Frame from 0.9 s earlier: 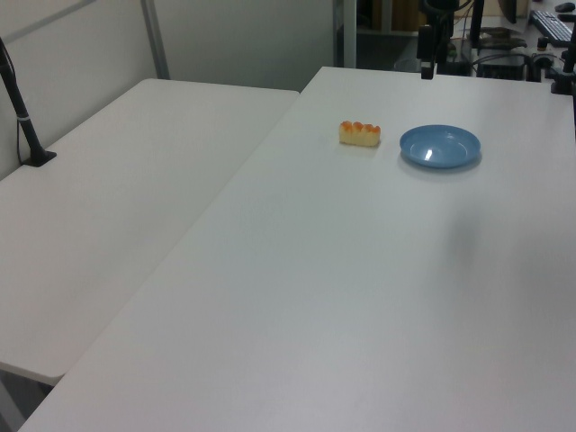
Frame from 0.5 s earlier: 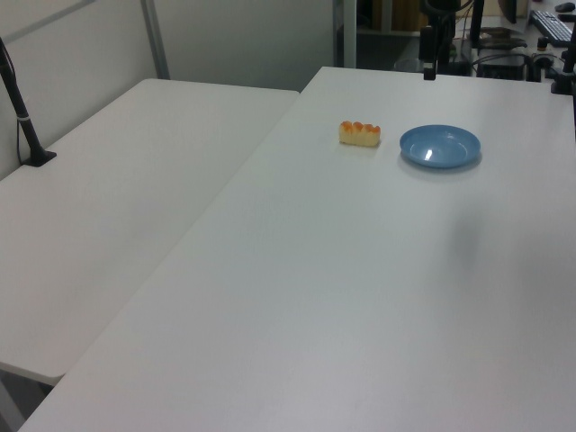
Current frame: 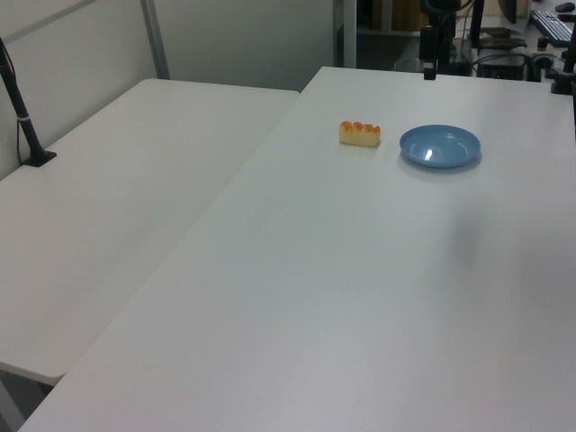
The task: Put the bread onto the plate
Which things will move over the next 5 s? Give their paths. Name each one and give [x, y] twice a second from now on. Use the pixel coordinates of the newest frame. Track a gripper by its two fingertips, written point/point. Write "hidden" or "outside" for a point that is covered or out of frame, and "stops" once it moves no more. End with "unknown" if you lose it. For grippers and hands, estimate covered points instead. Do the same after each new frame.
small bread loaf: [360, 134] [360, 134] [360, 134] [360, 134] [360, 134] [360, 134] [359, 132] [381, 113] [433, 129] [438, 141] [442, 150]
gripper: [444, 64]/[431, 79] [434, 61]/[420, 76] [390, 79]/[373, 94] [373, 115]/[356, 132] [366, 117]/[350, 135] [367, 120]/[352, 138] [364, 131]/[358, 139] [385, 104]/[381, 112] [439, 125]/[436, 136] [445, 121]/[440, 139] [446, 60]/[438, 74]

